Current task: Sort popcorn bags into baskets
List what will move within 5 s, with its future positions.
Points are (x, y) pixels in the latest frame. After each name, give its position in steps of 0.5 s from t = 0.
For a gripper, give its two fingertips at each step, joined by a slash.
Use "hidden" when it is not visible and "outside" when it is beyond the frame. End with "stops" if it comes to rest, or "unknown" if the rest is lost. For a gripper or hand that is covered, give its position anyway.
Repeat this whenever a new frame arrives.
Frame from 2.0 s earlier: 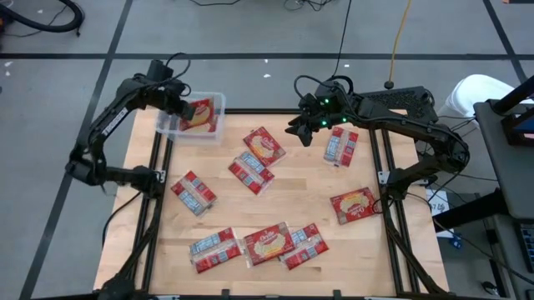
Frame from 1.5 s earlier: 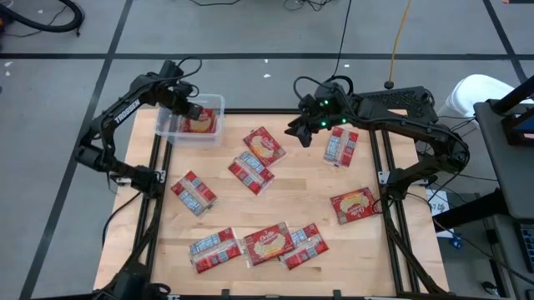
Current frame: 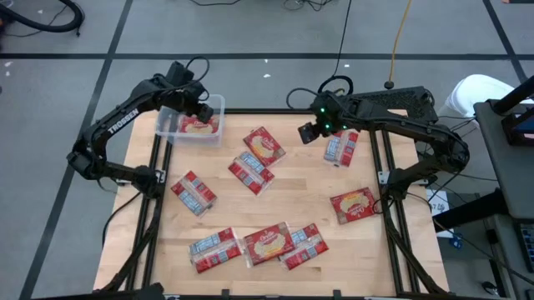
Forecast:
red popcorn bag: (264, 147) (264, 147) (264, 147) (264, 147) (263, 146) (261, 143) (261, 139) (266, 134) (270, 132) (269, 138) (267, 137)
robot's left gripper: (209, 113)/(213, 115) (226, 115)/(229, 118) (233, 127)/(236, 130) (237, 134)/(239, 138) (237, 134)/(239, 139) (236, 132)/(239, 136) (238, 119)/(242, 125) (240, 112)/(244, 122) (249, 105)/(252, 114) (253, 115)/(253, 123) (254, 120)/(255, 127)
robot's right gripper: (304, 133)/(311, 130) (305, 142)/(312, 141) (284, 151)/(290, 151) (278, 154)/(287, 155) (276, 151)/(282, 151) (274, 144)/(275, 144) (276, 140)/(276, 140) (284, 132)/(284, 132) (291, 128)/(291, 128) (287, 132)/(287, 132) (287, 130)/(287, 130)

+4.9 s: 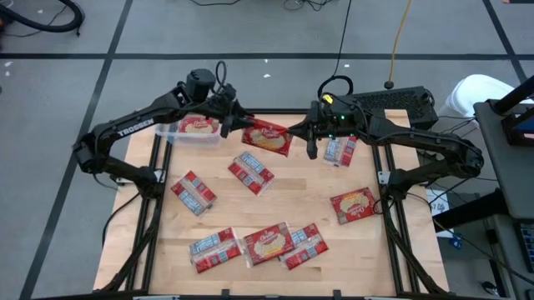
red popcorn bag: (267, 137) (266, 135) (263, 127) (242, 110) (219, 102) (203, 103) (195, 107) (196, 117) (198, 122) stops
robot's left gripper: (254, 118)/(254, 126) (256, 125)/(256, 128) (251, 117)/(251, 118) (227, 102)/(228, 103) (205, 96)/(206, 97) (191, 97)/(192, 98) (184, 102)/(186, 103) (189, 111)/(191, 111) (188, 113)/(190, 114) (185, 111)/(192, 113) (190, 112)/(197, 114)
robot's right gripper: (287, 130)/(287, 130) (286, 129)/(286, 129) (286, 126)/(287, 123) (287, 123)/(290, 114) stops

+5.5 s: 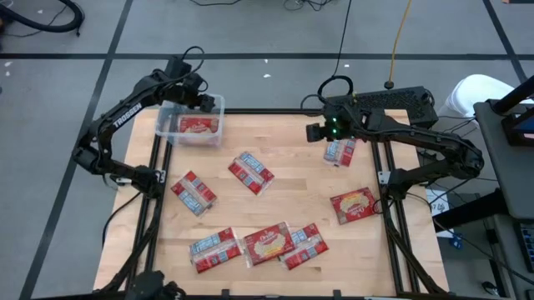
red popcorn bag: (340, 147) (340, 147) (340, 147) (340, 147) (340, 147) (340, 146) (340, 146) (332, 148) (318, 152) (304, 157) (298, 148)
robot's left gripper: (210, 104)/(216, 106) (227, 107)/(231, 110) (232, 113)/(237, 117) (236, 118)/(240, 122) (236, 118)/(241, 122) (236, 118)/(241, 123) (236, 118)/(240, 123) (236, 118)/(241, 123) (245, 118)/(248, 125) (263, 126)/(264, 137) (274, 133)/(274, 144)
robot's right gripper: (308, 133)/(315, 132) (326, 156)/(336, 150) (329, 170)/(333, 157) (335, 168)/(339, 155) (336, 170)/(340, 159) (334, 163)/(338, 152) (331, 164)/(335, 155) (328, 158)/(328, 157) (314, 159)/(314, 159) (302, 153)/(302, 153) (298, 142)/(298, 142)

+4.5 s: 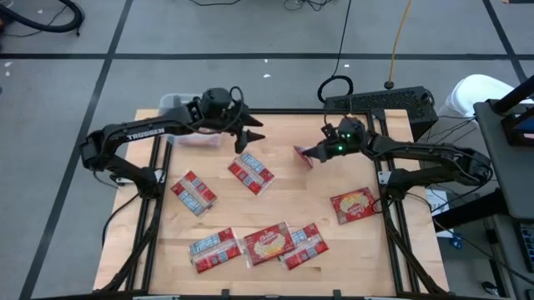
red popcorn bag: (304, 157) (298, 148) (294, 143) (294, 145) (294, 146) (286, 112) (278, 79) (275, 70) (275, 70) (274, 73) (269, 99)
robot's left gripper: (263, 126)/(264, 137) (274, 133)/(274, 144) (279, 124)/(279, 137) (289, 130)/(286, 141) (290, 140)/(289, 142) (282, 113)/(282, 113) (266, 69)/(266, 69) (264, 67)/(264, 67) (263, 67)/(263, 67) (255, 63)/(256, 66) (233, 69)/(235, 73)
robot's right gripper: (302, 153)/(302, 153) (298, 142)/(298, 142) (299, 134)/(299, 134) (298, 140)/(298, 140) (298, 136)/(298, 136) (317, 103)/(316, 102) (305, 92)/(309, 87) (295, 89)/(297, 83) (291, 87)/(291, 87) (294, 87)/(294, 87) (291, 115)/(291, 115)

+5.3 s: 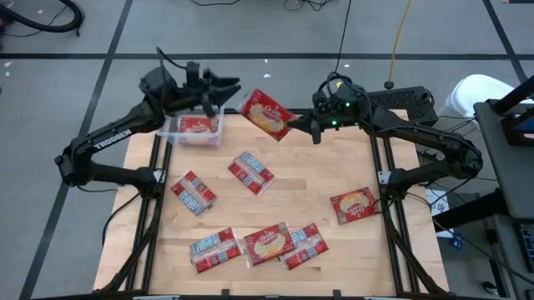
red popcorn bag: (266, 114) (261, 129) (257, 143) (260, 148) (258, 140) (239, 119) (214, 111) (194, 112) (196, 118) (197, 123) (197, 125)
robot's left gripper: (240, 81)/(241, 88) (248, 110)/(250, 121) (250, 130)/(250, 137) (249, 138)/(248, 142) (246, 133)/(246, 133) (224, 112)/(224, 112) (199, 99)/(199, 99) (182, 105)/(182, 105) (189, 112)/(189, 112) stops
robot's right gripper: (287, 125)/(287, 125) (278, 142)/(278, 142) (279, 148)/(279, 148) (282, 152)/(282, 152) (281, 146)/(282, 144) (286, 129)/(289, 125) stops

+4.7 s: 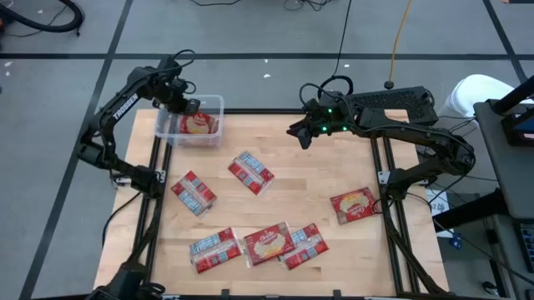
red popcorn bag: (268, 244) (268, 244) (268, 244) (268, 244) (268, 244) (268, 244) (268, 244) (268, 244) (268, 244) (264, 243) (263, 232)
robot's left gripper: (188, 114)/(189, 114) (185, 112)/(190, 113) (188, 114)/(194, 115) (201, 114)/(205, 116) (217, 142)/(219, 146) (223, 166)/(226, 170) (225, 184)/(227, 188) (229, 189)/(232, 194) (229, 186)/(232, 190) (229, 185)/(232, 190) (242, 190)/(244, 194)
robot's right gripper: (287, 132)/(290, 128) (287, 132)/(290, 128) (287, 132)/(290, 128) (294, 150)/(298, 148) (290, 166)/(293, 162) (295, 195)/(299, 186) (295, 213)/(303, 212) (286, 227)/(294, 225) (279, 235)/(286, 232) (278, 227)/(278, 227) (273, 214)/(273, 214)

